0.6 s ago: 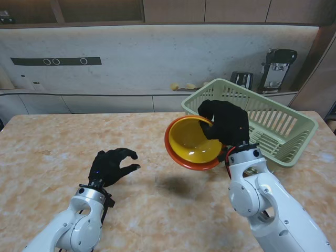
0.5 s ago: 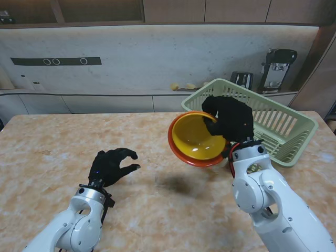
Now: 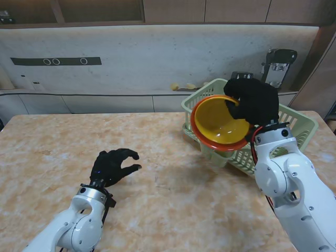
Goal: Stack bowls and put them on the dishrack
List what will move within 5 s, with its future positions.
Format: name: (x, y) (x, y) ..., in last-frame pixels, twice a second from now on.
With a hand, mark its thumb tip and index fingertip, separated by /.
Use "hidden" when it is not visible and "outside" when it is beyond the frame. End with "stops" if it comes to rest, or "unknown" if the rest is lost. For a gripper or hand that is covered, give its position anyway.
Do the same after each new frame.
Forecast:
yellow bowl: (222, 120) (236, 110) (245, 103) (242, 103) (239, 108) (237, 114) (236, 121) (237, 126) (240, 129) stops
orange bowl: (221, 123) (235, 113) (244, 106) (242, 106) (239, 111) (236, 118) (235, 124) (236, 129) (239, 132) (240, 133) (241, 134)
right hand: (226, 101)/(229, 97) (241, 91)/(244, 87) (250, 85)/(252, 80) (247, 86)/(247, 82) (243, 92)/(242, 88) (242, 100)/(240, 94) (240, 107)/(239, 101) (240, 113)/(240, 107) (242, 117)/(242, 111) stops

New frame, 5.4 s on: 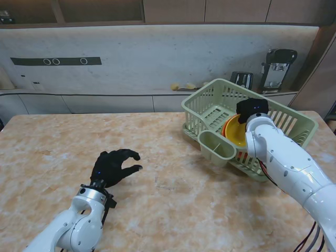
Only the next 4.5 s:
left hand: (141, 167)/(139, 159) (141, 167)/(139, 159) (141, 167)/(139, 159) (142, 167)/(139, 159) (143, 167)/(140, 159) (145, 168)/(142, 159) (147, 168)/(144, 160) (148, 169)/(146, 161) stops
right hand: (240, 121)/(238, 114) (234, 117)/(236, 111) (230, 113)/(234, 107) (228, 109)/(231, 104) (221, 109)/(223, 104) (210, 117)/(210, 111) (197, 132)/(196, 126) (185, 149)/(184, 142) (179, 162)/(179, 156) (177, 168)/(178, 162)

